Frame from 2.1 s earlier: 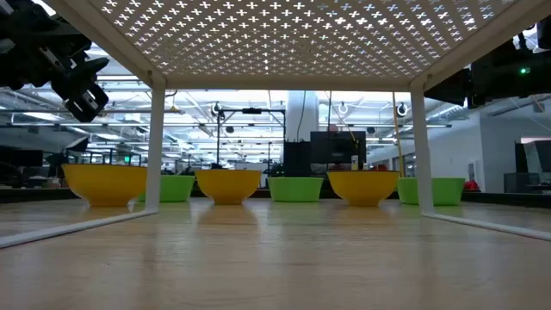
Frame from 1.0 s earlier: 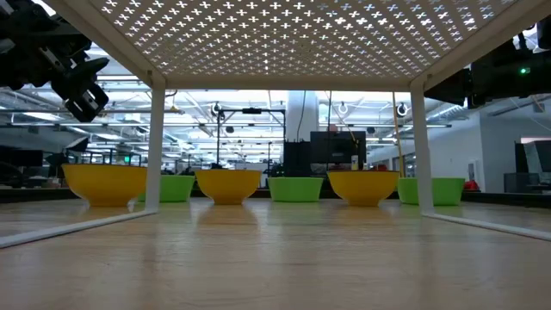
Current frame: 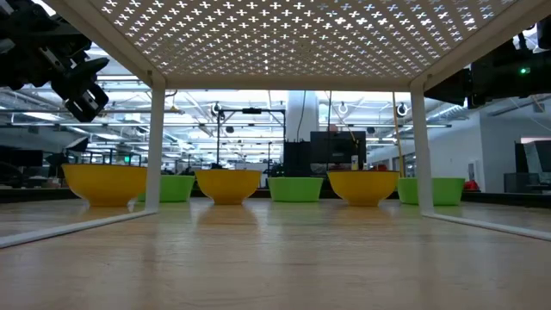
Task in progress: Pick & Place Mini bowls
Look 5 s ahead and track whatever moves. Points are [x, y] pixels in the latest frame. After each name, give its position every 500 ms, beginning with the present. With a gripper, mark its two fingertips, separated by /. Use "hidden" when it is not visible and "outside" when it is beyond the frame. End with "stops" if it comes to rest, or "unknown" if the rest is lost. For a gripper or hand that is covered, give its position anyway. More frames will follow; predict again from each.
right gripper: [418, 91]/[422, 79] [418, 91]/[422, 79] [418, 91]/[422, 79] [418, 91]/[422, 80] [421, 89]/[424, 79] [431, 81]/[434, 70] [434, 81]/[439, 70] [429, 89]/[437, 78] [415, 110]/[422, 101] [417, 121]/[425, 124] [423, 164]/[432, 169]

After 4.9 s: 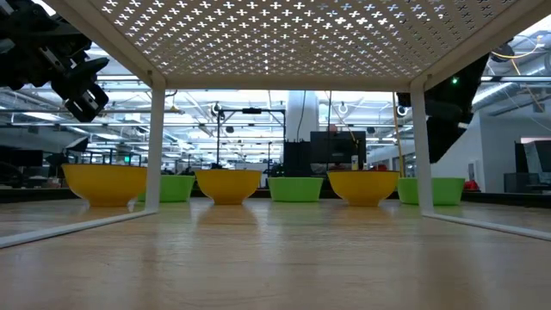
green plastic bowl: [430, 191] [430, 191] [430, 191] [431, 165] [406, 101] [385, 35] [412, 19] [425, 19] [429, 20] stops
right gripper: [423, 159]/[432, 164] [422, 183]/[430, 189] [426, 186]/[430, 189] [423, 153]/[427, 157] [405, 85]/[410, 88] [385, 20]/[390, 22] [415, 3]/[420, 4] [431, 3]/[436, 5] [436, 5]/[443, 7] [432, 5]/[447, 8] [430, 2]/[451, 4]

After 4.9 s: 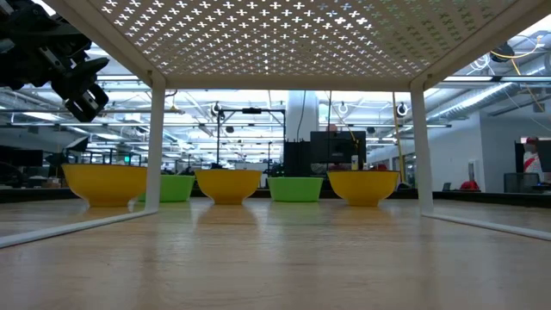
green plastic bowl: [164, 189] [164, 189] [164, 189] [164, 189] [164, 189] [164, 189] [164, 189] [165, 186] [165, 184] [192, 114] [241, 49]
left gripper: [108, 60]/[108, 99] [108, 60]/[108, 99] [127, 65]/[112, 90] [139, 61]/[141, 75] [151, 56]/[170, 60] [147, 134]/[162, 134] [132, 171]/[146, 172] [139, 173]/[150, 173] [147, 174]/[154, 174] [177, 101]/[182, 101] [226, 36]/[231, 36]
right gripper: [430, 2]/[451, 4] outside outside outside [461, 30]/[474, 39] [461, 40]/[475, 50] [461, 41]/[475, 51] [461, 41]/[475, 50] [461, 41]/[475, 50] [461, 40]/[475, 50] [423, 29]/[439, 39]

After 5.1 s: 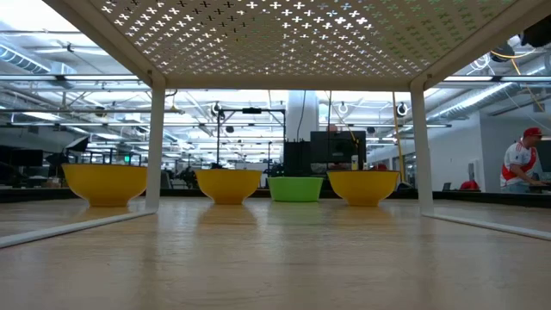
green plastic bowl: [251, 39] [289, 46] [298, 49] [300, 46] [300, 46] [346, 43] [392, 41] [401, 35] [410, 28] [418, 23] [426, 19]
left gripper: [236, 26]/[241, 26] [276, 28]/[282, 28] [282, 30]/[288, 30] [282, 29]/[290, 29] [267, 9]/[287, 9] outside outside outside outside outside outside
right gripper: [413, 26]/[430, 36] [352, 30]/[366, 41] [325, 31]/[337, 42] [325, 34]/[331, 39] [325, 34]/[331, 38] [374, 32]/[379, 35] [423, 29]/[428, 33] [433, 23]/[438, 26] [443, 17]/[448, 20] [451, 13]/[457, 16] [451, 12]/[462, 15]

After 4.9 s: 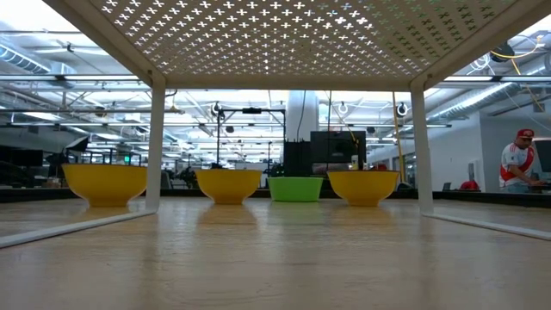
green plastic bowl: [429, 22] [429, 22] [435, 22] [441, 22] [452, 22] [452, 22] [452, 22] [452, 22] [452, 22] [450, 22] [439, 22]
green plastic bowl: [425, 19] [427, 19] [433, 19] [439, 19] [450, 19] [450, 19] [450, 19] [450, 19] [450, 19] [449, 19] [437, 19]
right gripper: [453, 12]/[461, 15] [443, 10]/[465, 15] [430, 16]/[449, 20] [422, 22]/[439, 24] [427, 26]/[443, 28] [427, 26]/[443, 28] [427, 26]/[443, 28] [427, 25]/[443, 27] [427, 24]/[443, 27] [425, 24]/[441, 27] [416, 24]/[431, 27]

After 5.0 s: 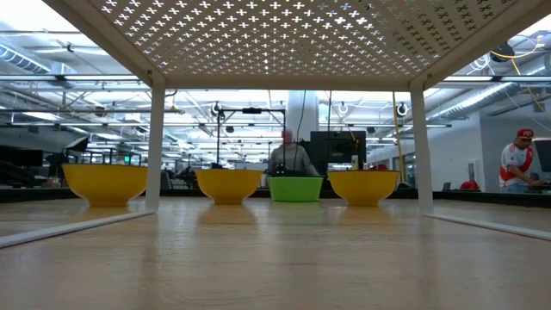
green plastic bowl: [439, 22] [429, 22] [422, 22] stops
green plastic bowl: [437, 19] [427, 19] [420, 19] stops
left gripper: outside outside outside outside [226, 69]/[247, 67] [257, 153]/[270, 152] [262, 129]/[279, 125] [258, 13]/[280, 10] outside outside outside
right gripper: [416, 24]/[431, 27] [406, 24]/[422, 27] [400, 24]/[417, 27] [400, 22]/[418, 24] [400, 22]/[418, 24] [400, 22]/[418, 24] [397, 23]/[415, 26] [370, 46]/[388, 49] [316, 125]/[323, 130] [303, 139]/[309, 146] [303, 171]/[313, 174]

